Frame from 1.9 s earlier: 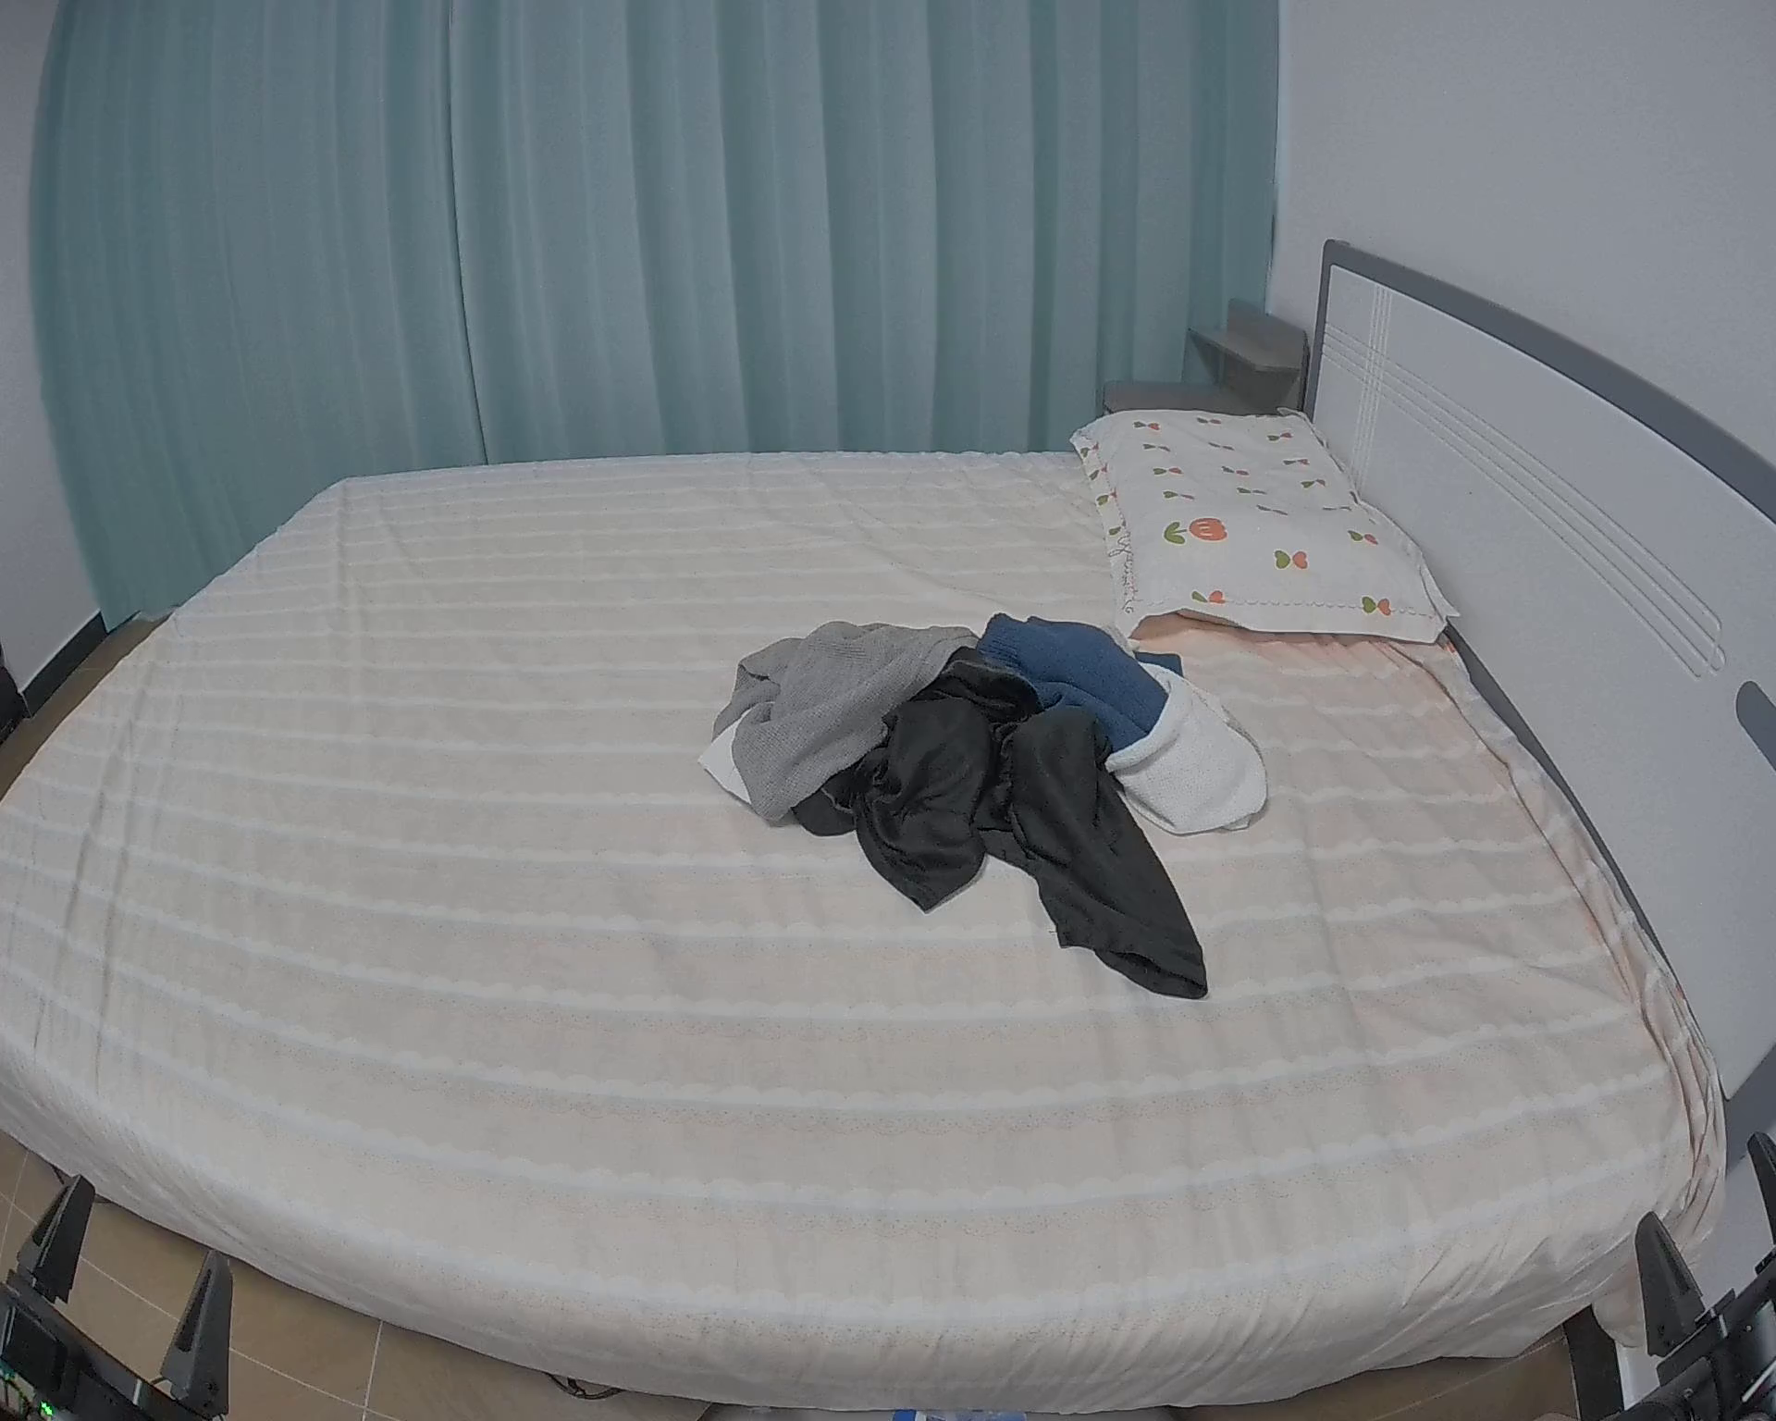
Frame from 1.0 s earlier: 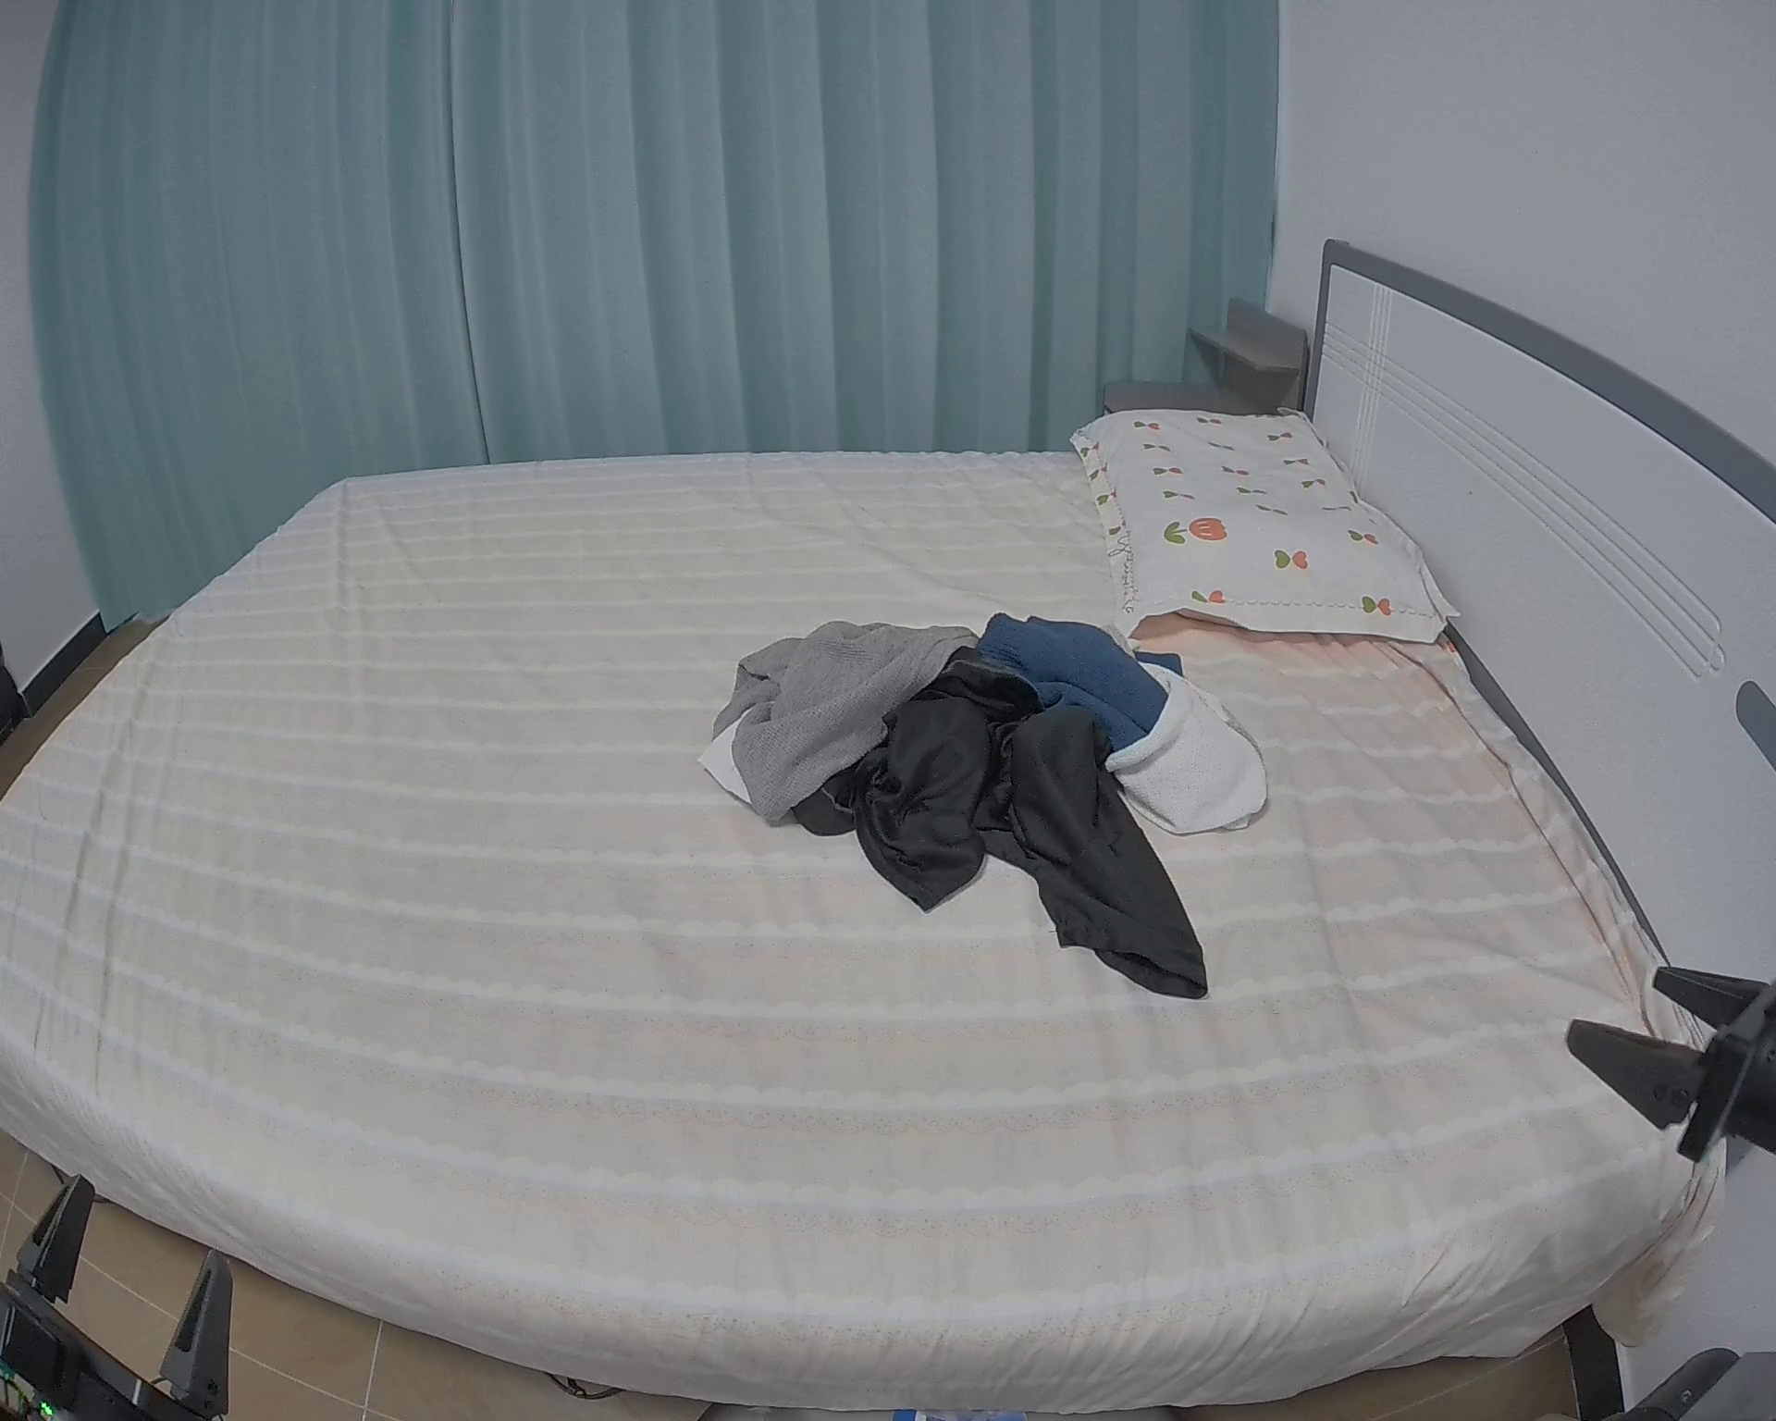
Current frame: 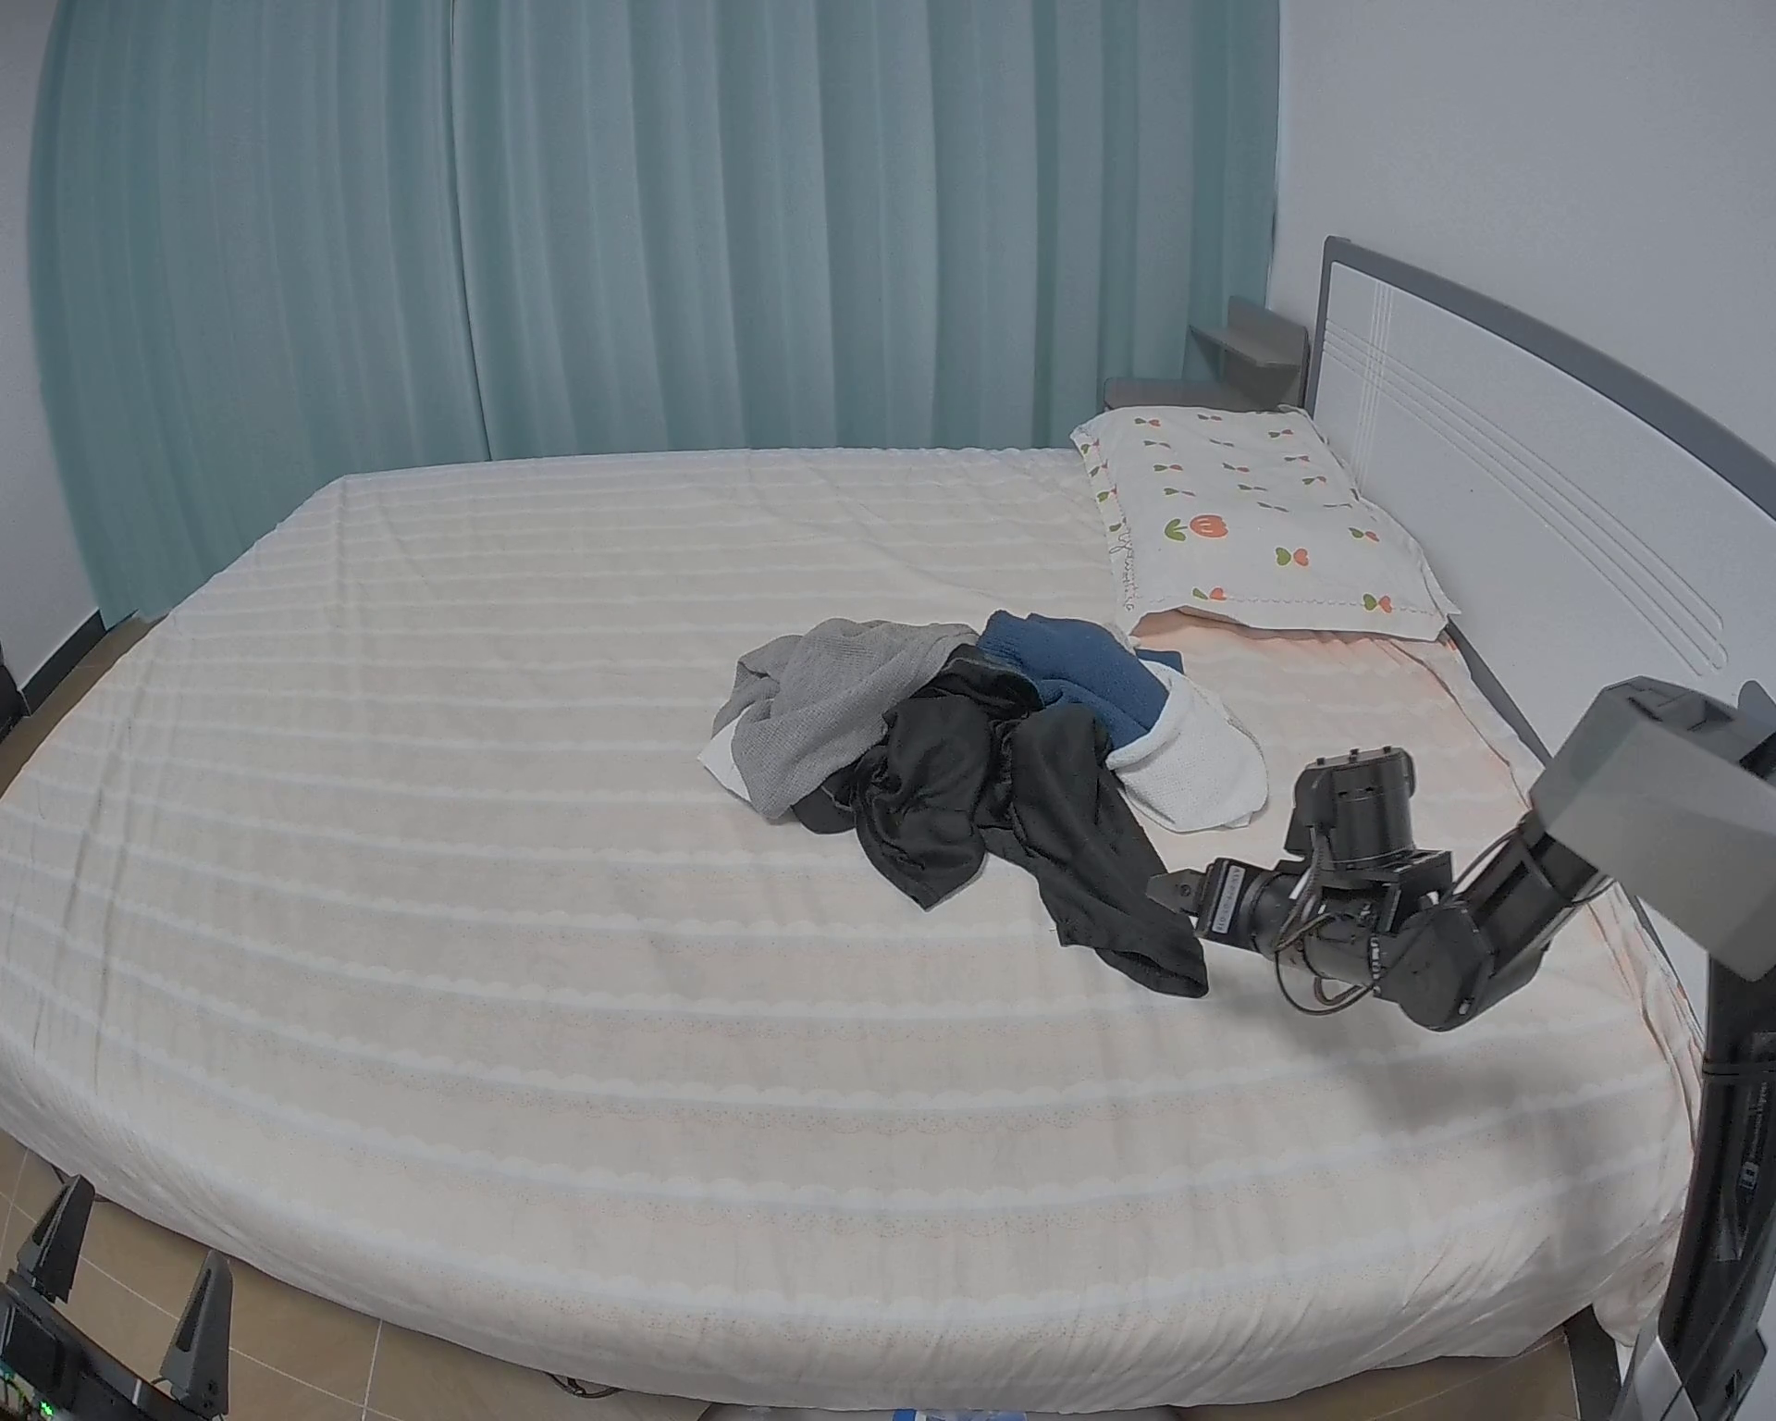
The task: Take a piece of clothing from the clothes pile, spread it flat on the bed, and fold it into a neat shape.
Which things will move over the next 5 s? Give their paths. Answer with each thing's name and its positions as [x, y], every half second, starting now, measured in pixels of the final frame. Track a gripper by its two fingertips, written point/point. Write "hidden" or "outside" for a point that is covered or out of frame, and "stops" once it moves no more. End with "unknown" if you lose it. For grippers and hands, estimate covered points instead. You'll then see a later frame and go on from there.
black T-shirt: [1021, 816] [1021, 816] [1022, 817] [1037, 825] [1086, 845] [1136, 865] [1171, 879] [1183, 885] [1185, 882] stops
robot's left gripper: [90, 1183]/[218, 1257] [90, 1183]/[218, 1257] [90, 1183]/[218, 1257] [90, 1183]/[218, 1257] [90, 1181]/[222, 1260] [11, 1029]/[116, 1116] [252, 940]/[382, 1018] [629, 981]/[784, 1039] [855, 1006]/[1002, 1032] [883, 986]/[1017, 987] [881, 951]/[969, 941]
robot's right gripper: [1158, 876]/[1262, 907] [1094, 903]/[1194, 930] [1143, 916]/[1151, 919] [1163, 900]/[1170, 904] [1251, 821]/[1256, 825] [1341, 701]/[1344, 705] [1368, 687]/[1371, 692] [1388, 689]/[1390, 693] [1402, 675]/[1404, 680] [1404, 670]/[1406, 675] [1399, 657]/[1400, 661]

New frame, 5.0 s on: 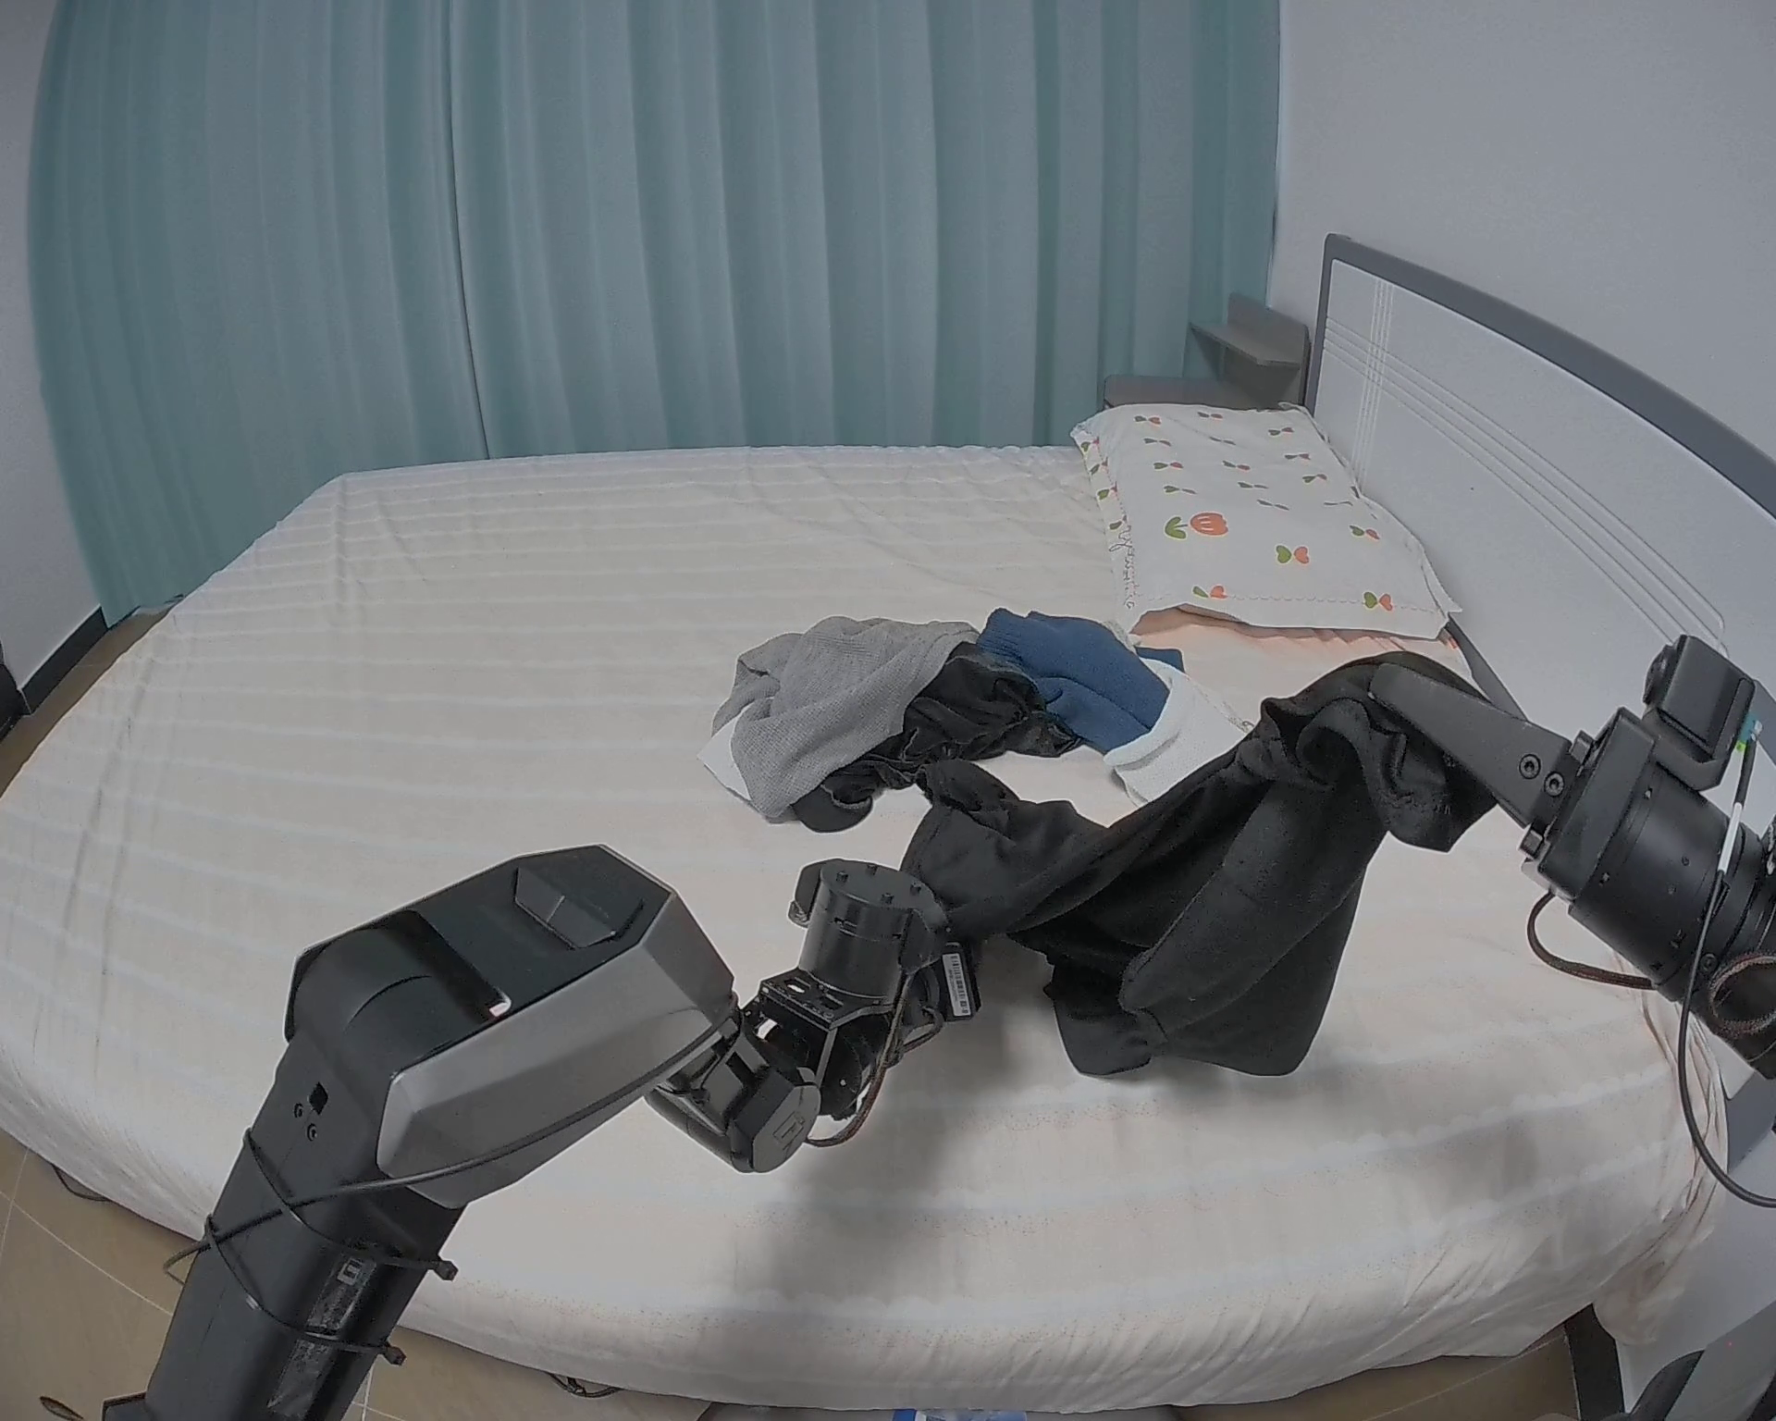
black T-shirt: [1193, 871] [1138, 884] [1082, 897] [1027, 946] [1008, 937] [1005, 918] [1000, 909] [1021, 921] [1049, 913] stops
robot's left gripper: [881, 951]/[969, 941] [853, 872]/[861, 868] [746, 740]/[754, 733] [698, 887]/[706, 880] [710, 921]/[717, 914] [716, 926]/[723, 920] [702, 914]/[709, 907] [677, 881]/[684, 873] [657, 859]/[663, 852] [646, 845]/[652, 838] [632, 824]/[638, 816]
robot's right gripper: [1399, 657]/[1400, 661] [1371, 659]/[1374, 663] [1329, 517]/[1334, 523] [1220, 717]/[1227, 721] [1234, 747]/[1242, 751] [1244, 741]/[1251, 745] [1244, 746]/[1251, 749] [1249, 737]/[1256, 740] [1267, 721]/[1274, 724] [1263, 707]/[1270, 711] [1260, 691]/[1268, 695]

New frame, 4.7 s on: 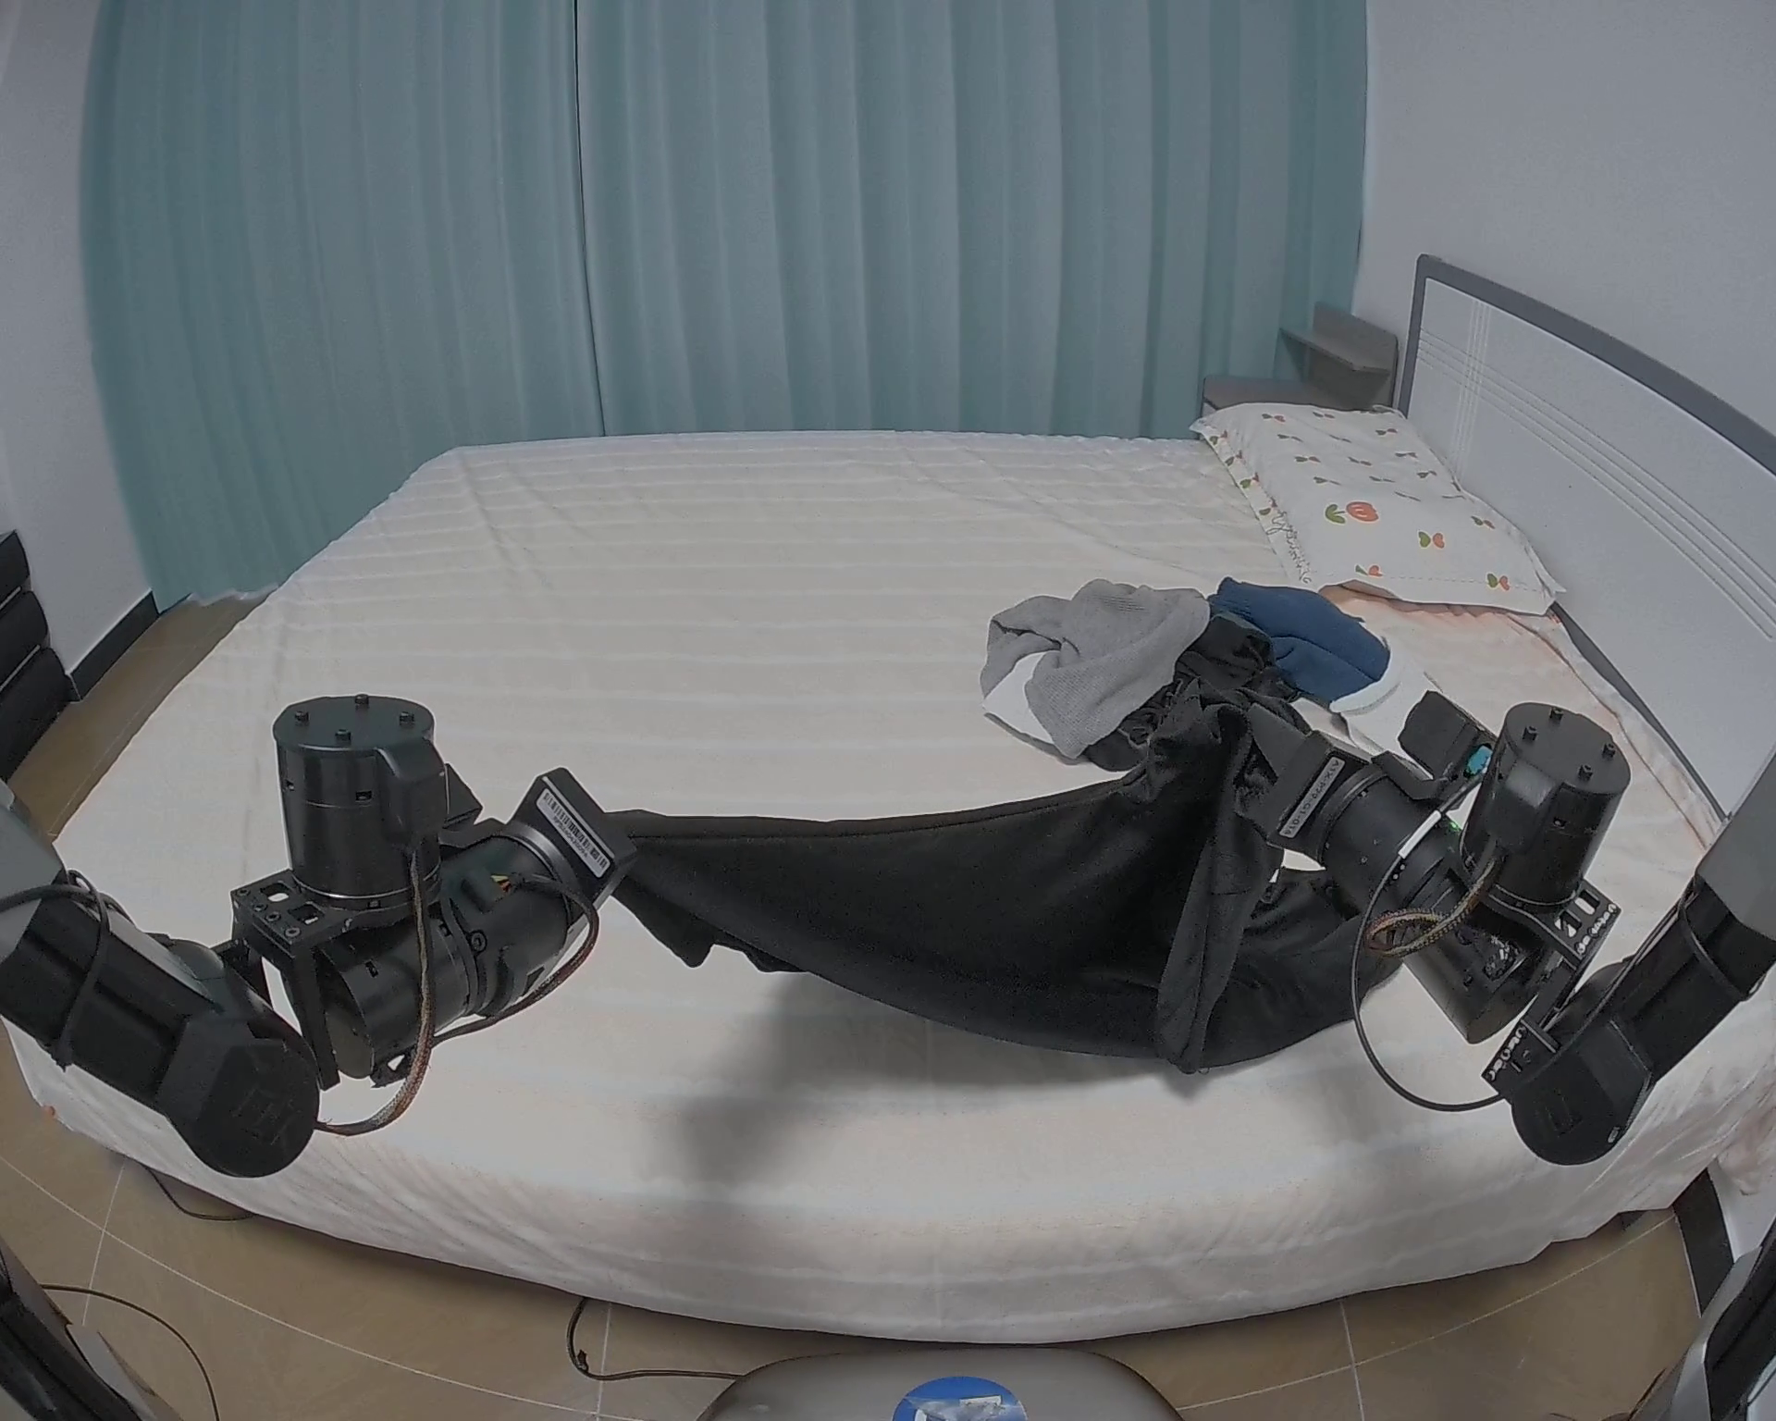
black T-shirt: [1055, 910] [1052, 910] [1049, 910] [1049, 910] [1036, 853] [1005, 709] [1025, 704] [1023, 825] [999, 960] [985, 1016] [977, 1019]
robot's left gripper: [639, 836]/[645, 828] [618, 814]/[624, 806] [611, 808]/[617, 800] [627, 827]/[633, 819] [607, 820]/[614, 812] [548, 611]/[556, 601] [595, 473]/[604, 463] [698, 604]/[705, 596] [748, 761]/[754, 755] [726, 877]/[789, 810] [618, 891]/[692, 807]
robot's right gripper: [1263, 703]/[1271, 707] [1257, 661]/[1265, 665] [1309, 721]/[1316, 725] [1319, 736]/[1325, 740] [1363, 707]/[1370, 711] [1566, 336]/[1571, 346] [1504, 200]/[1511, 209] [1337, 327]/[1344, 333] [1227, 565]/[1234, 570] [1158, 726]/[1244, 765] [1253, 729]/[1339, 777]

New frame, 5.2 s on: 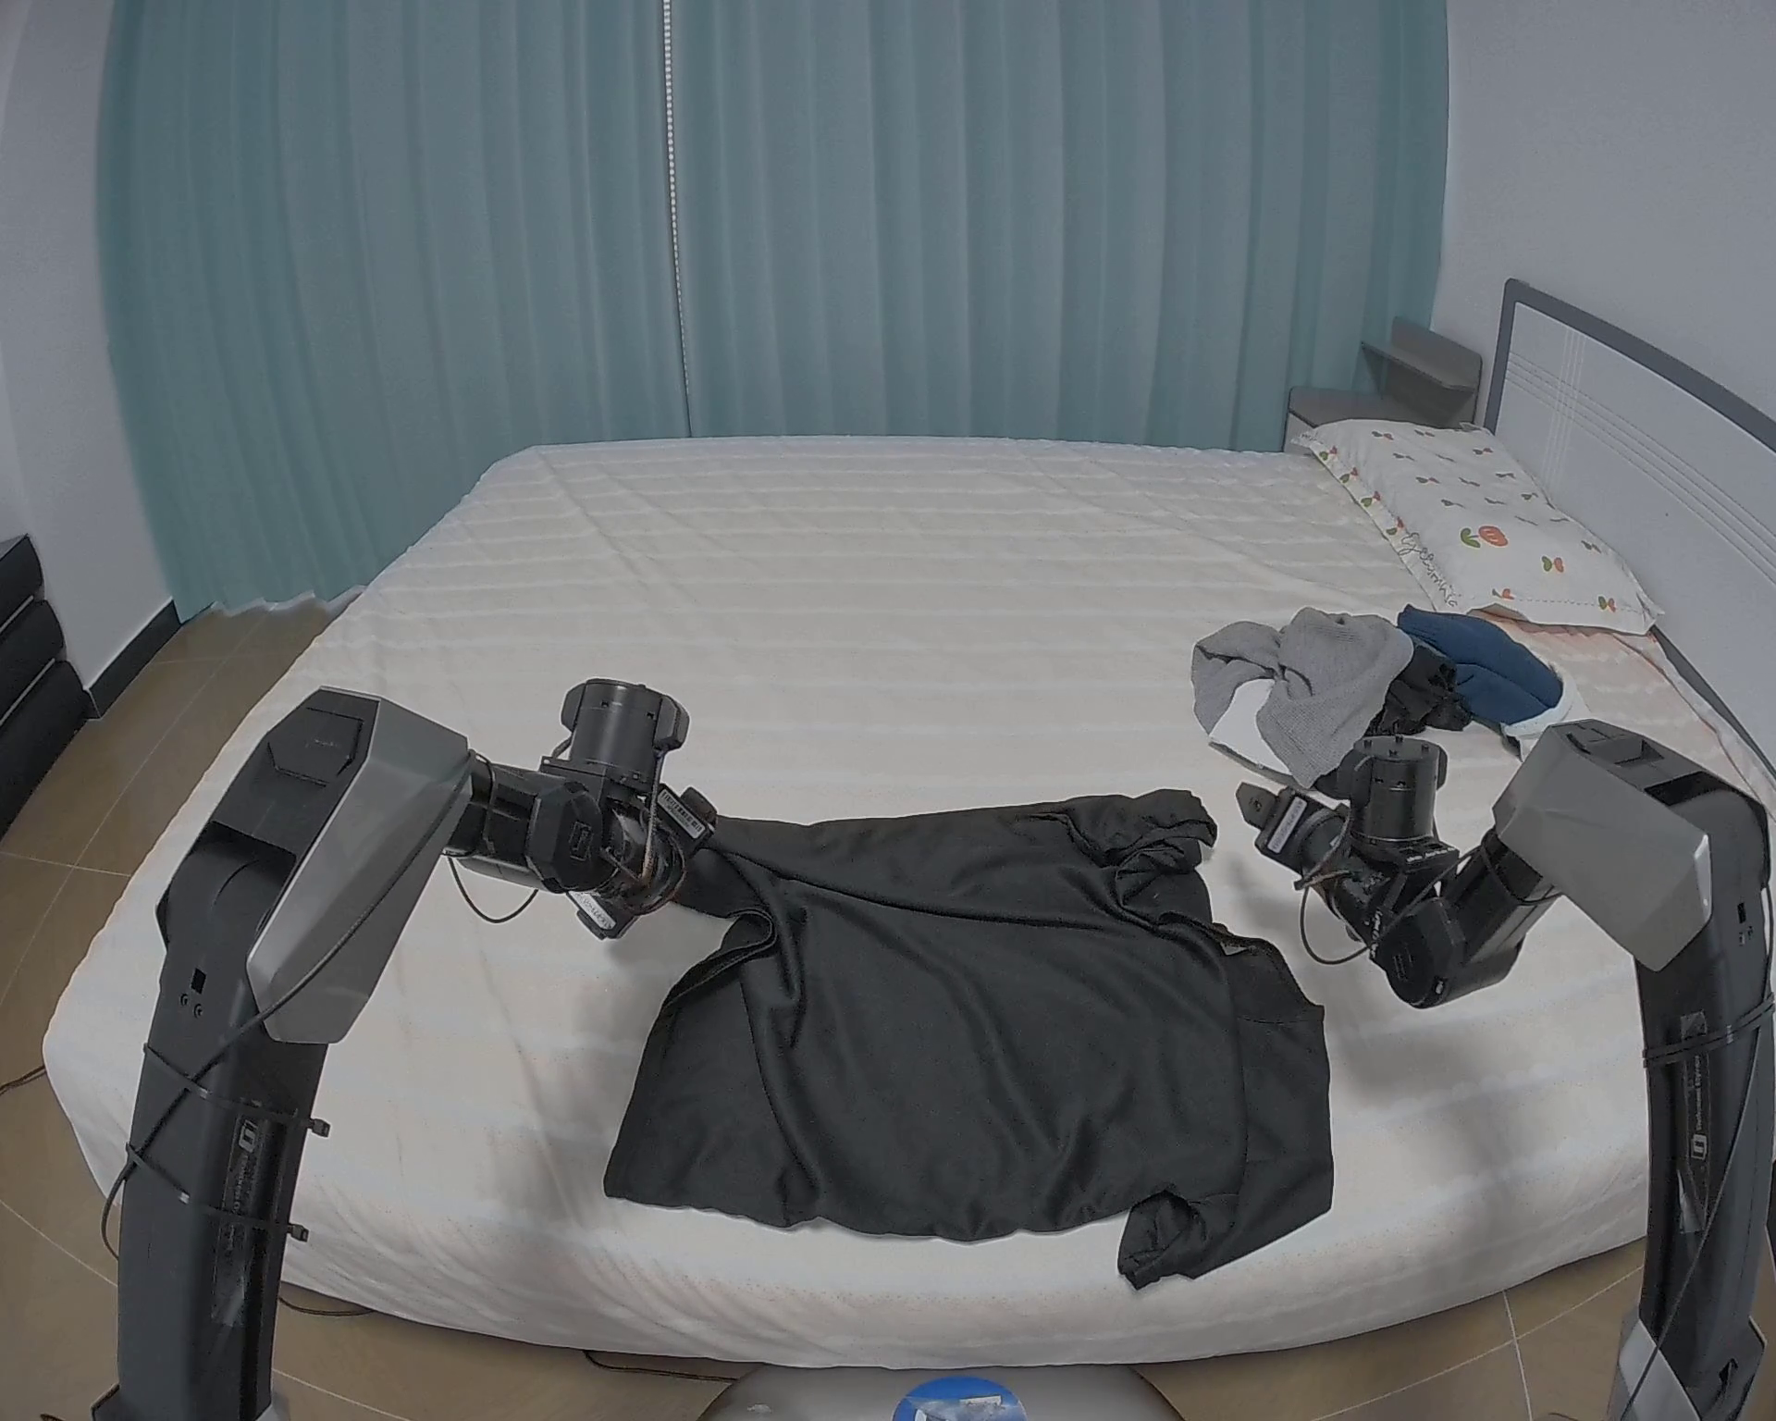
black T-shirt: [977, 1019] [977, 1019] [977, 1007] [980, 966] [938, 969] [921, 974] [903, 980] [896, 982] [894, 982] [880, 987] [868, 988]
robot's left gripper: [631, 914]/[708, 830] [615, 999]/[701, 913] [586, 1103]/[677, 1016] [608, 1122]/[696, 1024] [614, 1116]/[705, 1019] [540, 1126]/[646, 1053] [517, 1139]/[616, 1066] [527, 1138]/[621, 1066] [545, 1105]/[551, 1101] [472, 1125]/[478, 1121] [402, 1120]/[408, 1115]
robot's right gripper: [1254, 783]/[1338, 832] [1279, 917]/[1363, 966] [1314, 1035]/[1392, 1081] [1313, 1050]/[1392, 1096] [1294, 1036]/[1370, 1088] [1263, 1038]/[1337, 1097] [1255, 1044]/[1330, 1102] [1245, 1045]/[1322, 1101] [1248, 1047]/[1323, 1103] [1217, 1015]/[1296, 1068] [1195, 986]/[1281, 1035]

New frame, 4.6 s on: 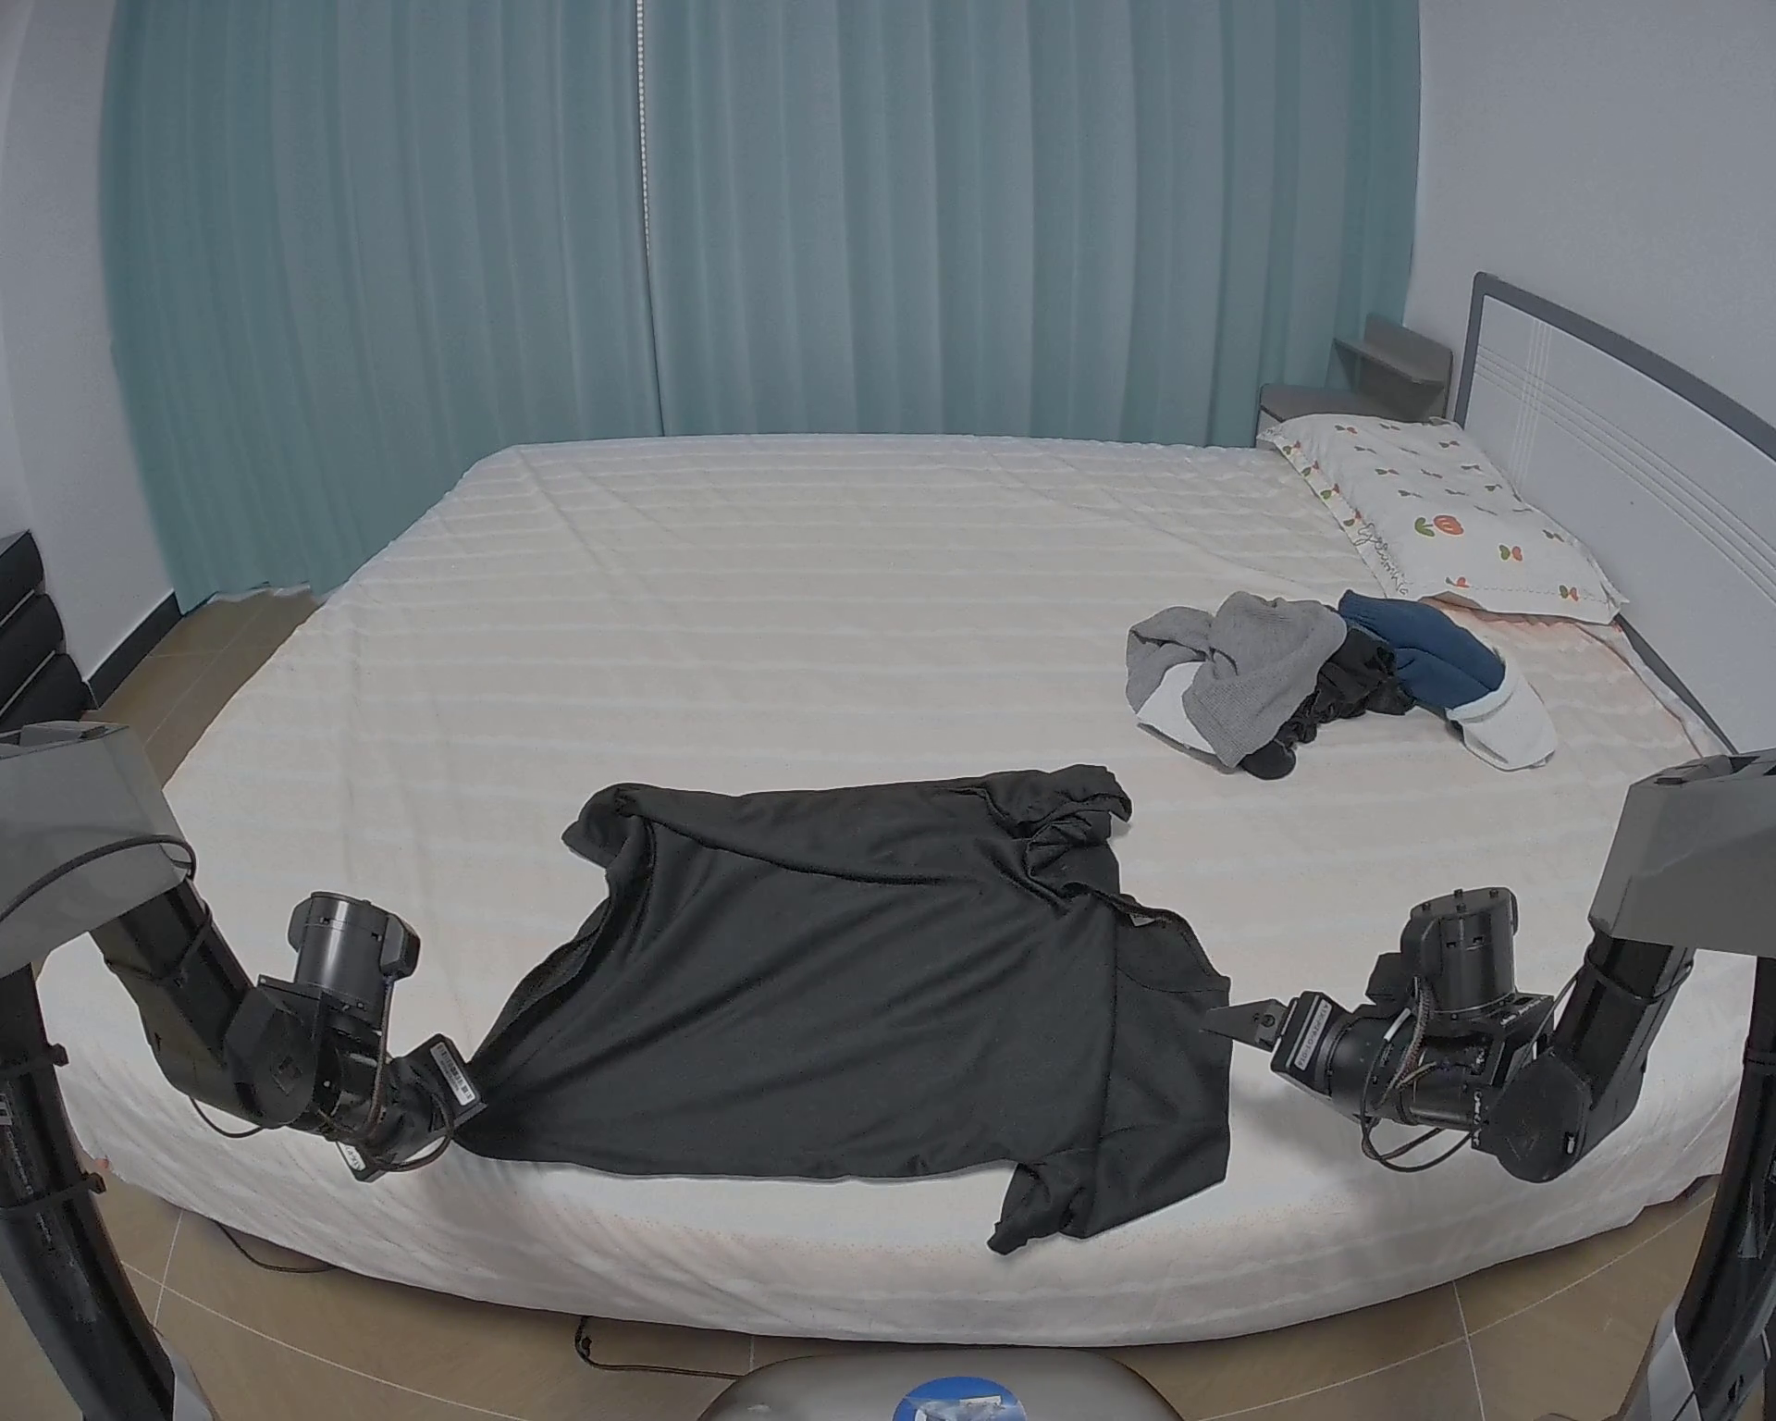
black T-shirt: [877, 988] [866, 988] [855, 988] [845, 984] [835, 966] [831, 955] [833, 955] [834, 956] [835, 957] [855, 994] [874, 1032]
robot's left gripper: [450, 1126]/[456, 1122] [394, 1119]/[399, 1114] [382, 1122]/[387, 1117] [387, 1110]/[392, 1105] [409, 1102]/[414, 1097] [414, 1110]/[419, 1105] [414, 1111]/[419, 1106] [415, 1113]/[419, 1108] [414, 1115]/[419, 1110] [420, 1135]/[425, 1131] [427, 1210]/[433, 1207]
robot's right gripper: [1211, 1006]/[1292, 1059] [1191, 989]/[1277, 1037] [1180, 1002]/[1253, 1040] [1204, 944]/[1209, 947] [1179, 857]/[1185, 860] [1145, 851]/[1223, 898] [1145, 990]/[1229, 1032] [1082, 1024]/[1173, 1058] [1149, 1061]/[1154, 1063] [1252, 1128]/[1257, 1130] [1286, 1216]/[1291, 1217]

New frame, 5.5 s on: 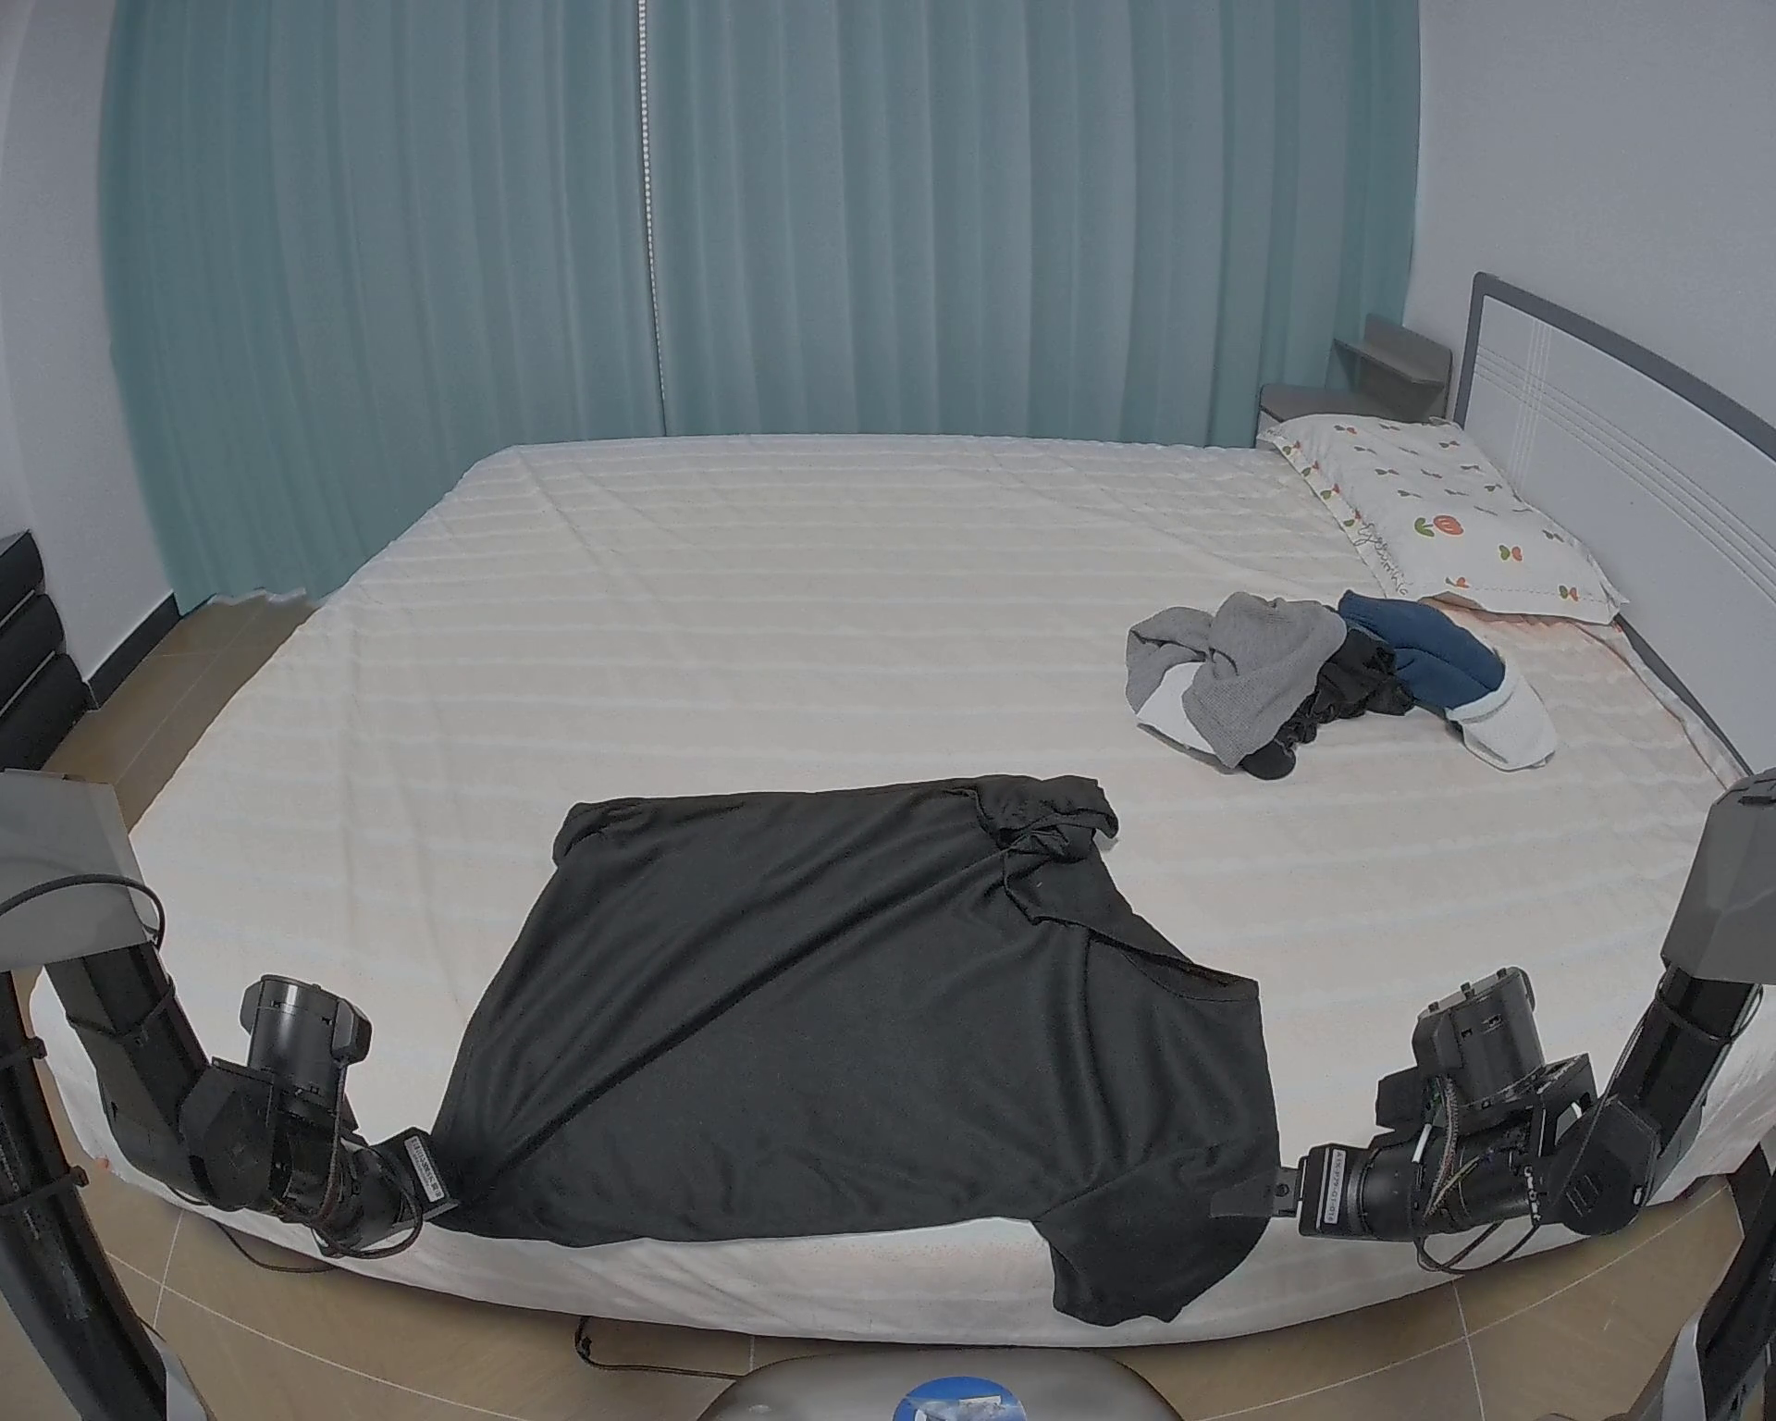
black T-shirt: [871, 1038] [872, 1037] [901, 1036] [966, 1044] [967, 1075] [968, 1106] [971, 1116] [974, 1111] stops
robot's left gripper: [418, 1218]/[451, 1203] [377, 1184]/[474, 1128] [369, 1154]/[457, 1088] [388, 1144]/[464, 1063] [405, 1139]/[474, 1048] [415, 1146]/[483, 1055] stops
robot's right gripper: [1218, 1192]/[1321, 1205] [1211, 1134]/[1312, 1153] [1184, 1044]/[1284, 1071] [1153, 947]/[1250, 995] [1094, 906]/[1193, 952] [1031, 906]/[1130, 948] [1170, 856]/[1259, 906] [1276, 824]/[1355, 880] [1196, 772]/[1282, 829] [1127, 786]/[1215, 845] [1156, 775]/[1161, 779]

